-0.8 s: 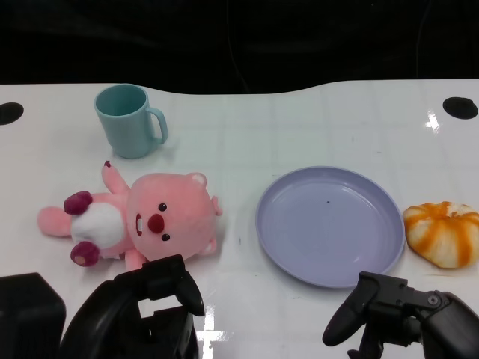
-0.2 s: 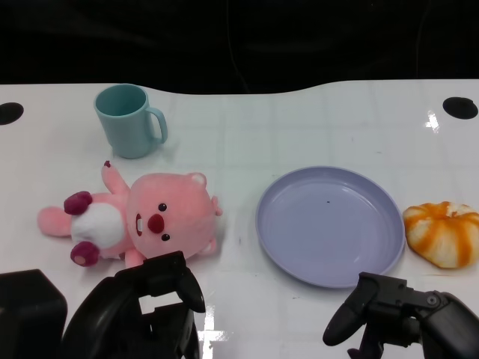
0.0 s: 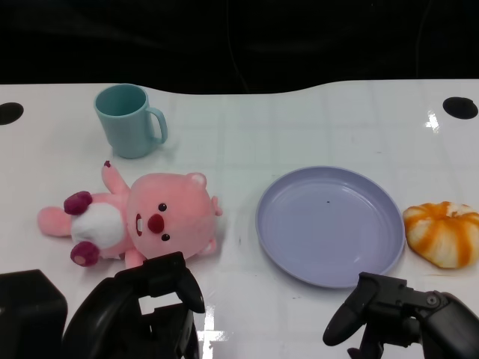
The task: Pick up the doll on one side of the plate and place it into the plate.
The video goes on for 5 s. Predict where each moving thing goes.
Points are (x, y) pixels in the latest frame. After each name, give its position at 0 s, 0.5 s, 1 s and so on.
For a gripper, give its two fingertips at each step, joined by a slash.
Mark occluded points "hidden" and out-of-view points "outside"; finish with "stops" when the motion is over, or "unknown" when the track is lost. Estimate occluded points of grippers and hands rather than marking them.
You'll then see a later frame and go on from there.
pink plush doll: (139, 219) (139, 219) (139, 219) (139, 219) (139, 219) (139, 216) (139, 213) (141, 214) (145, 221) (152, 224) (197, 198)
left gripper: (202, 312)/(198, 358) (210, 283)/(203, 341) (187, 218)/(186, 294) (153, 163)/(161, 267) (138, 137)/(134, 245) (136, 155)/(130, 244) (134, 174)/(126, 244) (134, 188)/(126, 245) (137, 195)/(131, 250) (145, 196)/(141, 252) (191, 166)/(185, 225)
right gripper: (326, 343)/(353, 358) (326, 342)/(353, 358) (319, 344)/(347, 358) (317, 343)/(345, 358) (317, 343)/(345, 358) (315, 345)/(344, 358) (314, 347)/(343, 358) (312, 349)/(343, 358) (312, 350)/(342, 358) (299, 343)/(330, 358) (300, 343)/(330, 358)

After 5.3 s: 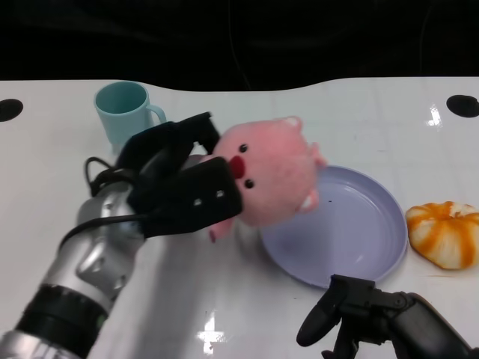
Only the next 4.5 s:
pink plush doll: (225, 182) (302, 195) (321, 202) (320, 219) stops
left gripper: (218, 148)/(211, 209) (290, 161)/(284, 221) (308, 166)/(301, 224) (326, 145)/(309, 226) (315, 138)/(304, 221) (293, 151)/(286, 226) (250, 236)/(228, 280) (196, 306)/(192, 357) (193, 320)/(194, 358) (195, 325)/(198, 358)
right gripper: (300, 343)/(330, 358) (306, 349)/(337, 358) (305, 351)/(336, 358) (307, 351)/(338, 358) (309, 353)/(340, 358) (311, 355)/(342, 358) (311, 353)/(342, 358) (314, 349)/(344, 358) (324, 351)/(353, 358) (326, 353)/(356, 358)

